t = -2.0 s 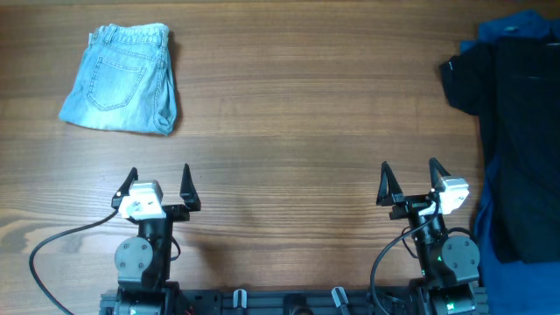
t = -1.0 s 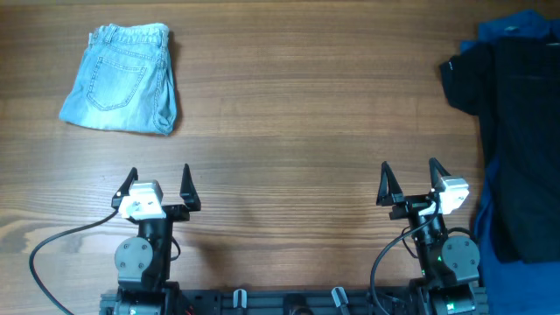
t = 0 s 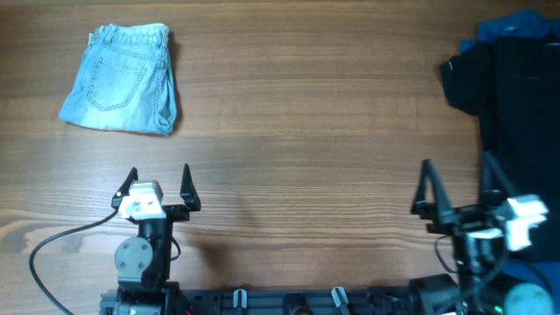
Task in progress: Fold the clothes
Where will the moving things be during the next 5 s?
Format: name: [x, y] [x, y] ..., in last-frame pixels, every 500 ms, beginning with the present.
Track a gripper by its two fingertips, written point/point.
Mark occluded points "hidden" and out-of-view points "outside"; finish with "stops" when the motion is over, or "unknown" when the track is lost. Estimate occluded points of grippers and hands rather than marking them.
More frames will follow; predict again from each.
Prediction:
robot's right gripper: [433, 159]/[486, 151] [433, 48]/[498, 50] [501, 30]/[558, 38] [495, 55]/[534, 63] [502, 68]/[527, 73] [500, 68]/[530, 75] [516, 70]/[516, 70] [558, 72]/[558, 72] [518, 57]/[558, 72] [488, 55]/[528, 58] [511, 61]/[512, 62]

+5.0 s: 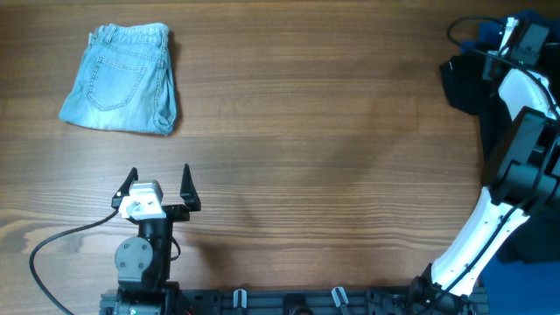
black shorts: [536, 149] [386, 132] [316, 126] stops
robot's left gripper: [136, 169]/[184, 165] [136, 169]/[184, 165] [136, 169]/[184, 165] [136, 169]/[184, 165] [136, 169]/[184, 165] [136, 168]/[184, 164] [128, 124]/[184, 128] [196, 72]/[232, 69] [202, 75]/[239, 72] [201, 48]/[235, 48] [209, 61]/[239, 62]
robot's right gripper: [511, 61]/[512, 62] [314, 54]/[314, 54] [235, 110]/[268, 96] [370, 68]/[410, 74] [370, 68]/[410, 74] [370, 68]/[410, 74] [370, 67]/[410, 73] [369, 68]/[410, 73] [369, 68]/[410, 73] [369, 68]/[410, 73] [399, 86]/[433, 101]

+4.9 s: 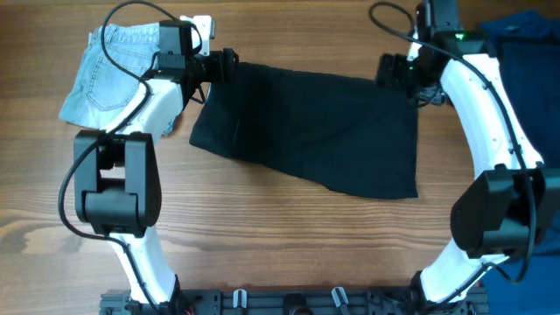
robot's left gripper: [208, 57]/[237, 58] [210, 64]/[240, 66] [211, 60]/[239, 61] [216, 60]/[239, 61] [229, 63]/[229, 63] [217, 63]/[218, 63] [212, 78]/[213, 78] [241, 84]/[246, 84] [253, 94]/[254, 94] [224, 92]/[225, 92] [179, 47]/[191, 41]
robot's right gripper: [379, 82]/[417, 93] [407, 91]/[429, 104] [396, 88]/[416, 98] [394, 88]/[417, 99] [404, 95]/[405, 96] [416, 89]/[417, 89] [419, 92]/[420, 93] [399, 82]/[436, 91] [395, 107]/[397, 108] [382, 93]/[395, 96] [326, 66]/[349, 63]

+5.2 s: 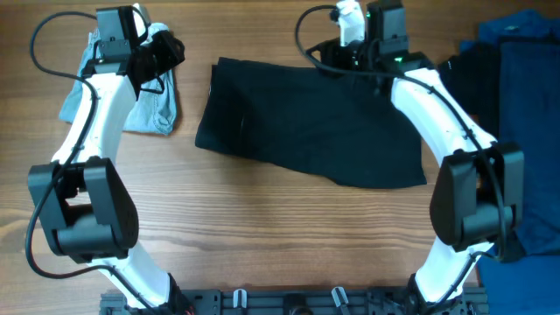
robot's left gripper: [168, 55]/[182, 47] [139, 106]/[168, 80] [140, 109]/[169, 83] [119, 121]/[146, 91] [119, 121]/[146, 91] [119, 121]/[146, 91] [139, 112]/[162, 82] [223, 88]/[235, 70] [219, 104]/[230, 82] [229, 93]/[229, 93] [229, 93]/[229, 93]
robot's right gripper: [308, 52]/[327, 45] [267, 62]/[277, 51] [242, 74]/[260, 55] [219, 81]/[228, 68] [224, 90]/[232, 79] [226, 78]/[226, 78] [230, 111]/[230, 111] [228, 121]/[228, 121] [229, 121]/[229, 120] [230, 119]/[230, 118] [431, 69]/[448, 76]

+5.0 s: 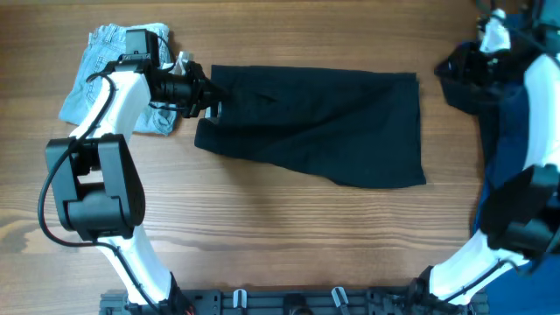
black shorts: [316, 122] [316, 122] [316, 122] [316, 122] [316, 122] [314, 124] [312, 127] [309, 130] [308, 150] [308, 156] [308, 157]
robot's left gripper: [229, 93]/[229, 93] [229, 93]/[229, 93] [229, 93]/[229, 93] [229, 94]/[229, 93] [229, 94]/[229, 93] [228, 94]/[229, 93] [205, 98]/[205, 98] [193, 139]/[193, 139] [197, 209]/[197, 209] [176, 195]/[208, 176] [224, 74]/[224, 74]
robot's right gripper: [436, 71]/[452, 79] [422, 70]/[431, 76] [411, 81]/[423, 87] [405, 86]/[410, 91] [395, 98]/[406, 114] [389, 95]/[395, 99] [403, 102]/[403, 103] [411, 145]/[411, 145] [403, 201]/[403, 201] [413, 148]/[441, 163] [402, 95]/[403, 95]

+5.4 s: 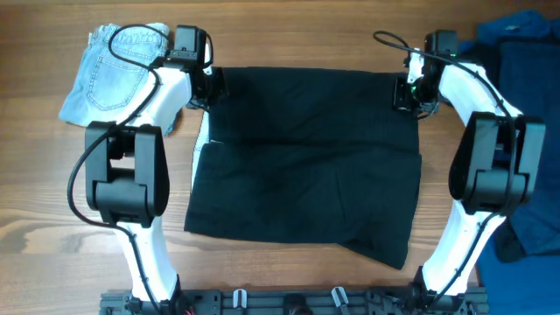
black shorts: [308, 158] [312, 142] [316, 120] [315, 120] [315, 120] [315, 120] [315, 120] [315, 121] [313, 124] [312, 127] [311, 129]
robot's left gripper: [221, 95]/[221, 95] [232, 56]/[232, 56] [170, 28]/[215, 21] [178, 145]/[219, 134] [186, 152]/[225, 141] [186, 152]/[225, 142] [191, 155]/[227, 144] [200, 159]/[225, 152] [218, 175]/[218, 175] [204, 183]/[205, 182] [208, 129]/[222, 124]
robot's right gripper: [396, 106]/[396, 106] [394, 57]/[394, 57] [411, 31]/[452, 37] [421, 153]/[446, 165] [406, 171]/[423, 181] [406, 187]/[412, 191] [415, 199]/[416, 199] [415, 199]/[415, 200] [415, 199]/[415, 200] [435, 202]/[435, 203] [400, 133]/[415, 137]

